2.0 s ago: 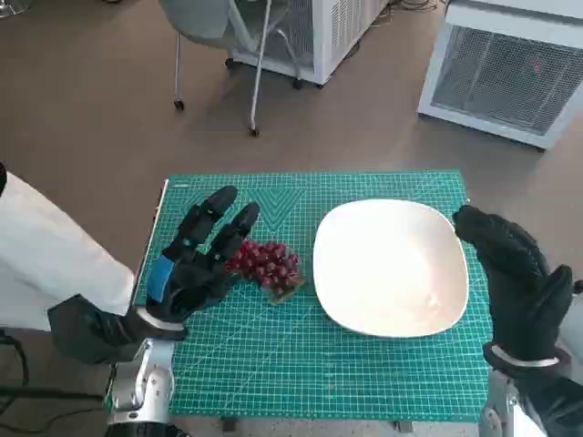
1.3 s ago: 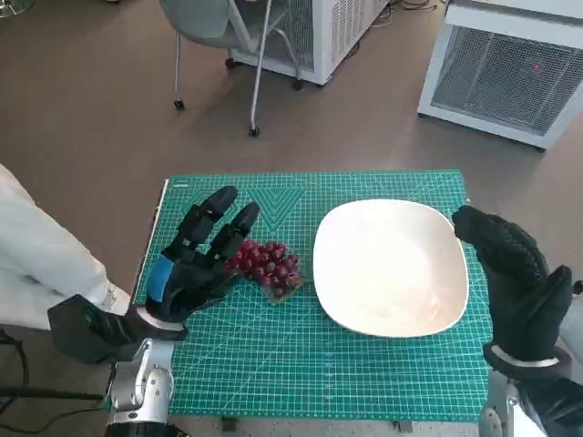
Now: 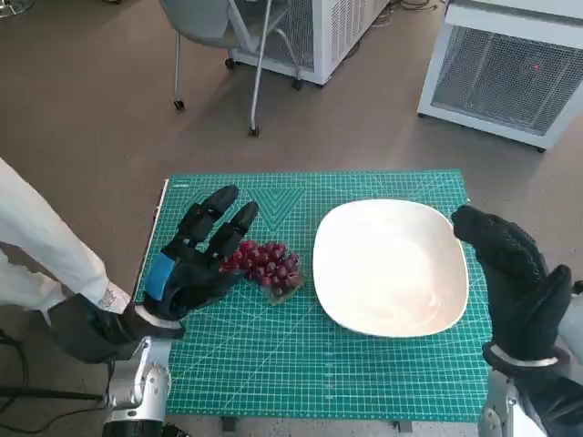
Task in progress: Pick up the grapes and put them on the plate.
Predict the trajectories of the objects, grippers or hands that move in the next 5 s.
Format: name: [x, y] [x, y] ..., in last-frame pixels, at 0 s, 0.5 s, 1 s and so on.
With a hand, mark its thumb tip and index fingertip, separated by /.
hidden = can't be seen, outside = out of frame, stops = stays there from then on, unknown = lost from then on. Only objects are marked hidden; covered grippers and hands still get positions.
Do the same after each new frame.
left robot hand: [239, 272]/[254, 205] [249, 277]/[248, 197] [249, 287]/[266, 208] [256, 287]/[279, 216] [258, 286]/[282, 223] [259, 285]/[285, 229] [260, 285]/[287, 235] [260, 283]/[284, 239] [260, 282]/[281, 243] [260, 280]/[279, 247] [259, 279]/[278, 248]

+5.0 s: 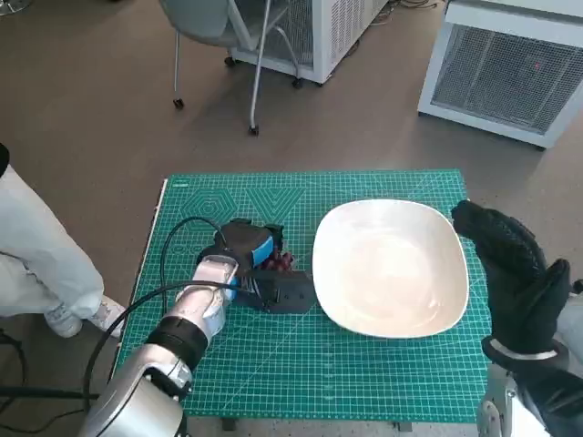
bunch of red grapes: [260, 268] [260, 266] [261, 244] [261, 221] [262, 212] [275, 219] [353, 228] [401, 230] [405, 242] [411, 259] [399, 286]
left robot hand: [259, 279]/[278, 248] [258, 276]/[277, 247] [257, 254]/[279, 221] [256, 231]/[281, 195] [252, 221]/[282, 180] [266, 227]/[295, 188] [341, 229]/[374, 193] [388, 231]/[425, 197] [395, 244]/[435, 211] [398, 260]/[445, 226] [403, 267]/[450, 205]
right robot hand: [562, 261]/[456, 208] [561, 260]/[456, 207] [560, 259]/[455, 205] [559, 257]/[455, 204] [558, 259]/[454, 205] [563, 260]/[456, 206] [566, 267]/[458, 209] [577, 274]/[467, 215] [580, 280]/[478, 217] stops

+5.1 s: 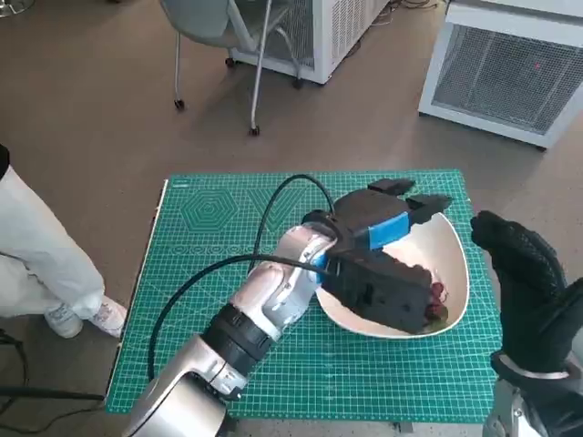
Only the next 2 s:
left robot hand: [404, 268]/[451, 199] [382, 222]/[405, 128] [336, 234]/[354, 144] [291, 245]/[303, 159] [245, 257]/[251, 175]
right robot hand: [581, 280]/[476, 218] [579, 278]/[472, 218] [576, 276]/[469, 217] [573, 275]/[466, 216] [570, 274]/[464, 216]

